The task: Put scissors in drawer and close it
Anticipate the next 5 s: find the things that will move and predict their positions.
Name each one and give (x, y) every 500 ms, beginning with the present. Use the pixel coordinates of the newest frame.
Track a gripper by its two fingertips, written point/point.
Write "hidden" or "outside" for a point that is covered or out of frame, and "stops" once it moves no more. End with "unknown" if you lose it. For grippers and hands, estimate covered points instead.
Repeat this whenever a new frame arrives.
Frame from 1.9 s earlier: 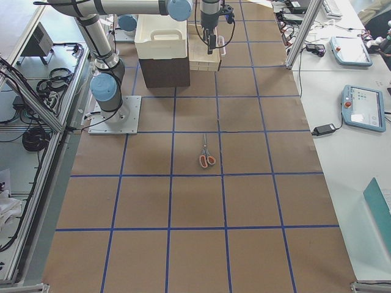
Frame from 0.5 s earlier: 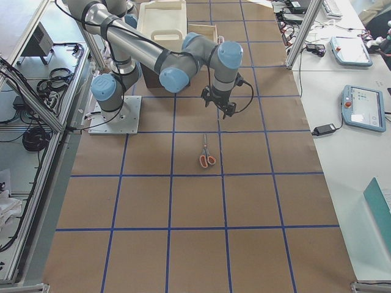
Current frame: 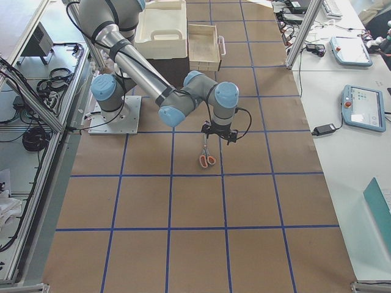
robot's right gripper: (208, 140)/(227, 145) (206, 142)/(224, 144) (203, 144)/(220, 145) (200, 149)/(217, 150) (198, 148)/(215, 148) (198, 148)/(215, 149) (197, 150)/(215, 150) (198, 151)/(213, 151) (200, 153)/(211, 153) stops

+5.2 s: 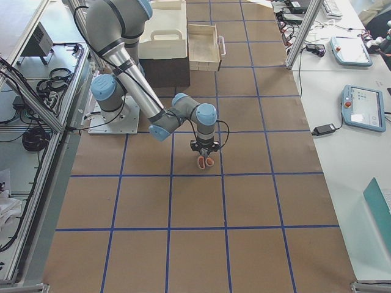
orange-handled scissors: (205, 153) (213, 141) (221, 128) (226, 108) (221, 68) (214, 47) (211, 39) (209, 36) (208, 39) (207, 41) (206, 43)
robot's right gripper: (201, 154)/(208, 154) (204, 153)/(212, 153) (218, 140)/(226, 140) (222, 98)/(230, 98) (216, 65)/(223, 65) (210, 47)/(217, 47) (208, 36)/(214, 36) (206, 38)/(212, 38) (204, 40)/(210, 40) (203, 42)/(209, 42) (202, 45)/(208, 45)

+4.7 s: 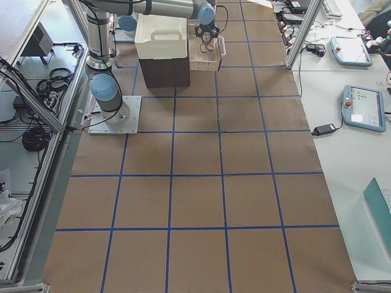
robot's right gripper: (203, 43)/(209, 43) (202, 45)/(208, 45) (202, 46)/(208, 47) (202, 47)/(208, 48) (201, 47)/(207, 47) (201, 47)/(207, 48) (199, 46)/(208, 47) (197, 40)/(212, 41) (202, 34)/(218, 36) (207, 31)/(221, 38) (208, 26)/(214, 38)

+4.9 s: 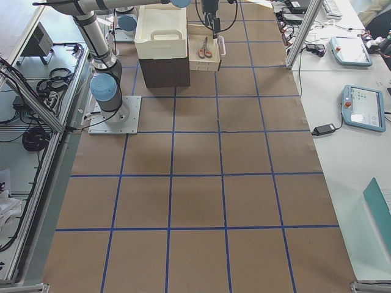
robot's left gripper: outside outside/(215, 2) (221, 8)/(223, 16) (224, 20)/(226, 29) (223, 33)/(225, 42) (223, 40)/(225, 49) (222, 43)/(225, 52) (219, 43)/(223, 52) (217, 42)/(220, 52) (215, 40)/(218, 50) (213, 38)/(216, 48)
robot's right gripper: (208, 27)/(215, 38) (209, 28)/(212, 40) (209, 34)/(210, 47) (207, 35)/(208, 49) stops

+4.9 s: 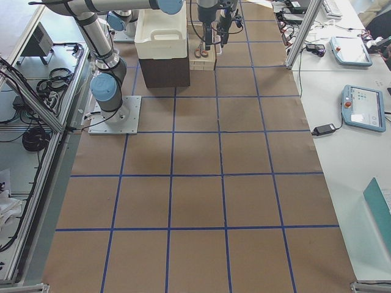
orange-handled scissors: (201, 48) (198, 48) (195, 47) (192, 47) hidden hidden hidden hidden hidden hidden hidden
wooden drawer with white handle: (200, 47) (197, 47) (194, 47) (191, 46) (186, 46) (181, 46) (178, 46) stops
robot's left gripper: (213, 38)/(216, 48) (210, 37)/(213, 47) (208, 36)/(210, 46) (204, 34)/(207, 44) (200, 34)/(202, 45) (196, 34)/(197, 46) (194, 34)/(195, 46) stops

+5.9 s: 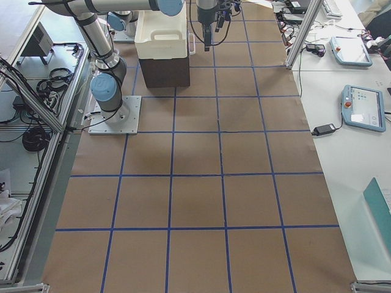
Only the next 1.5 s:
robot's left gripper: (212, 23)/(214, 33) outside/(226, 5) outside outside

